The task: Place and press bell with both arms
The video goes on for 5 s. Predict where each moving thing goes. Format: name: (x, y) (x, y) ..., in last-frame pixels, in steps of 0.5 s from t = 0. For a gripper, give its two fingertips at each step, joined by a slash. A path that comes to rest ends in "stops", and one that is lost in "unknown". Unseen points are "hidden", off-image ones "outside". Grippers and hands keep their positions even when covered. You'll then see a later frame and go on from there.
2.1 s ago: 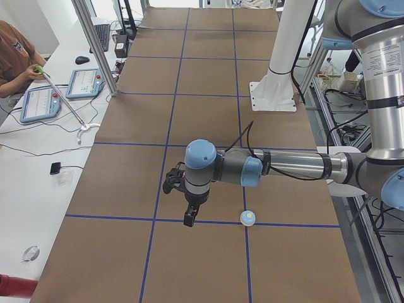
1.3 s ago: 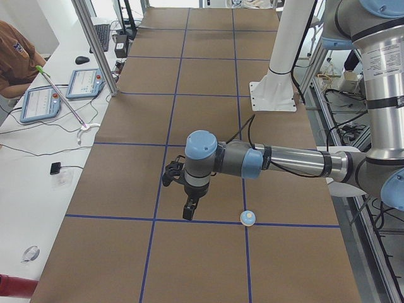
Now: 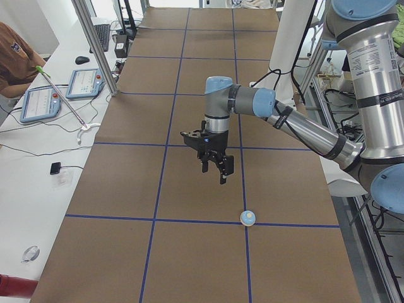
small light-blue bell: (248, 218) (248, 218) (248, 218) (248, 218) (248, 218) (248, 218) (248, 218) (248, 218) (248, 216) (249, 212) (250, 208)
robot's left gripper: (221, 184)/(206, 173) (241, 178)/(221, 175) (262, 186)/(241, 186) (263, 202)/(242, 201) (260, 210)/(240, 208) (260, 212)/(239, 211) (258, 217)/(238, 215) (258, 219)/(239, 218) (258, 221)/(239, 220) (256, 222)/(242, 221) (257, 213)/(243, 212)

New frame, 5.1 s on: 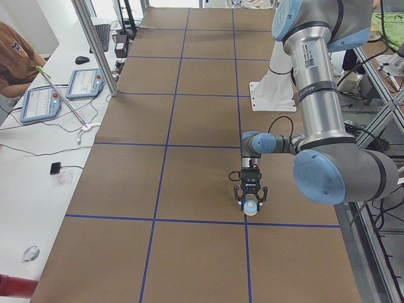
small light-blue bell: (251, 208) (222, 191) (199, 169) (191, 139) (183, 109) (179, 92) (179, 89) (182, 89) (184, 90) stops
robot's left gripper: (257, 211)/(243, 210) (240, 204)/(227, 202) (195, 172)/(186, 167) (174, 126)/(169, 119) (175, 103)/(175, 95) (176, 94)/(178, 87) (177, 93)/(180, 87) (181, 94)/(184, 88) (182, 93)/(185, 87) (181, 91)/(185, 83) (168, 90)/(172, 80)

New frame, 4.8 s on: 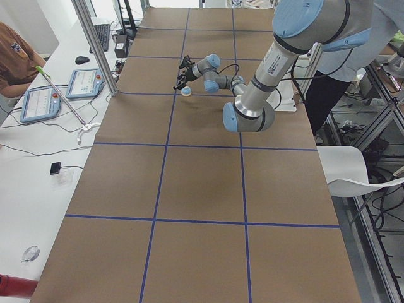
robot's left gripper: (175, 89)/(179, 80) (159, 97)/(163, 87) (159, 128)/(165, 117) (163, 157)/(171, 144) (171, 176)/(179, 160) (172, 177)/(180, 162) stops
robot's right gripper: (205, 5)/(203, 0) (197, 9)/(195, 4) (186, 25)/(185, 20) (186, 47)/(188, 41) (184, 65)/(185, 64) (185, 78)/(185, 78) (186, 84)/(186, 84) (186, 86)/(186, 86) (186, 88)/(186, 88) (185, 87)/(185, 87) (180, 74)/(182, 70)

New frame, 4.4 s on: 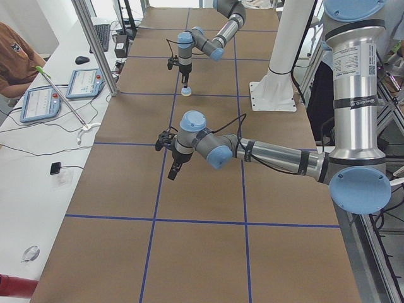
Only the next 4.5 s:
robot's left gripper: (172, 178)/(180, 163) (172, 178)/(180, 163) (173, 189)/(181, 172) (176, 215)/(186, 196) (184, 229)/(195, 208) (184, 230)/(195, 208) stops
robot's right gripper: (186, 88)/(186, 88) (181, 79)/(182, 77) (182, 50)/(182, 43) (187, 23)/(186, 16) (195, 11)/(194, 4) (196, 10)/(196, 4) (200, 12)/(200, 7) stops

